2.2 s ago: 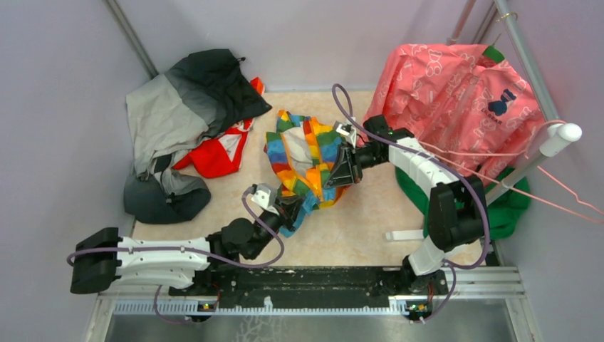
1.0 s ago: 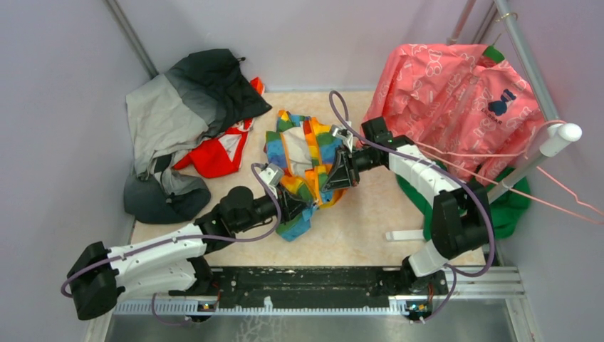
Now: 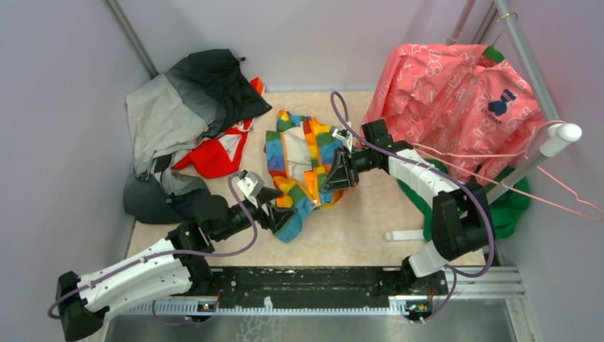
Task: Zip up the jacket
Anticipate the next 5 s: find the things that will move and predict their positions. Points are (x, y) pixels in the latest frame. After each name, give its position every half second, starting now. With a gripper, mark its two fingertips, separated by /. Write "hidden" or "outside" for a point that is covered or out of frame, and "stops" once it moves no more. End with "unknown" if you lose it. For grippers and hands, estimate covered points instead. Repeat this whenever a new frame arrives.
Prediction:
robot's left gripper: (283, 193)/(297, 208) (303, 214)/(313, 234) (299, 207)/(309, 219) (308, 209)/(308, 210) (308, 216)/(308, 216) (311, 227)/(311, 227) (310, 233)/(310, 233) (308, 234)/(310, 238) (304, 229)/(308, 237) (306, 228)/(310, 234) (309, 234)/(309, 234)
robot's right gripper: (319, 190)/(319, 190) (318, 191)/(318, 191) (318, 192)/(318, 192) (318, 192)/(317, 192) (317, 197)/(317, 196) (314, 202)/(314, 202) (313, 208)/(313, 208) stops

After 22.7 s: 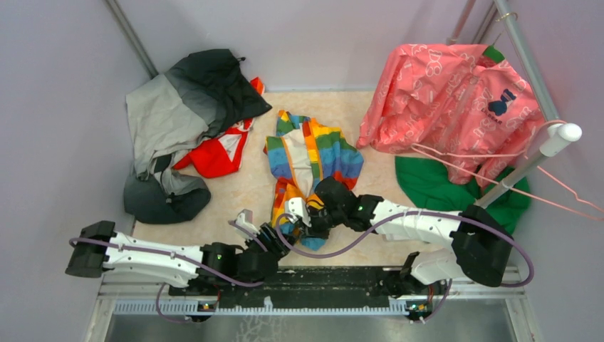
robot's left gripper: (288, 241)/(295, 236) (292, 234)/(292, 234) (290, 232)/(290, 232) (286, 233)/(286, 233) (289, 233)/(289, 233) (293, 233)/(293, 233) (293, 232)/(293, 232) (298, 225)/(298, 225) (295, 224)/(295, 224) stops

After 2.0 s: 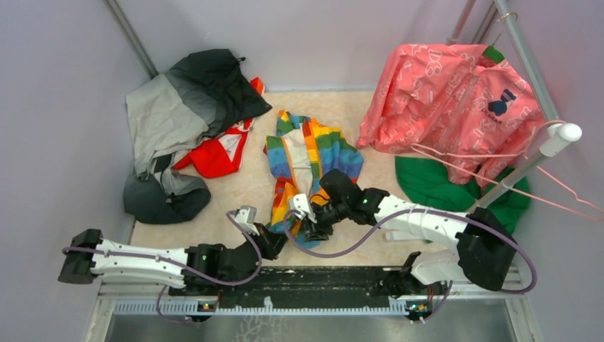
robot's left gripper: (289, 233)/(289, 233) (293, 233)/(293, 233) (293, 232)/(293, 232) (298, 225)/(298, 225) (295, 224)/(295, 224) (295, 225)/(295, 225) (292, 226)/(292, 226) (290, 225)/(290, 225) (286, 231)/(296, 229) (290, 228)/(294, 227) (293, 225)/(293, 225)
robot's right gripper: (302, 241)/(300, 231) (300, 241)/(298, 232) (299, 243)/(296, 234) (296, 239)/(295, 232) (297, 232)/(297, 232) (298, 235)/(297, 232) (299, 229)/(299, 229) stops

